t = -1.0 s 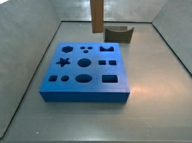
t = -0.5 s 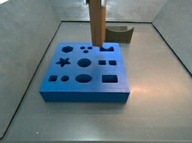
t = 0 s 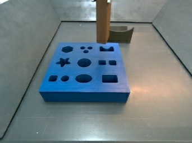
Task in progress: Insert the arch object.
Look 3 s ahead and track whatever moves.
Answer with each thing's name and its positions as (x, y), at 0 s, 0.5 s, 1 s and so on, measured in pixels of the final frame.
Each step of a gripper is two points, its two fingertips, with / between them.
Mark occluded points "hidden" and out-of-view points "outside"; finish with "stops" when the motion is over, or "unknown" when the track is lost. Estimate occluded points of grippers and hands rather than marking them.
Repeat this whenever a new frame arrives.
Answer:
brown arch-profile peg: (103, 16) (105, 16) (107, 17) (107, 25) (105, 28) (107, 27) (108, 27)
robot gripper: (94, 1)/(109, 3) (97, 1)/(109, 4) (99, 2)/(108, 6) (98, 12)/(104, 17) (98, 16)/(100, 21) (100, 15)/(101, 20) (102, 15)/(101, 20)

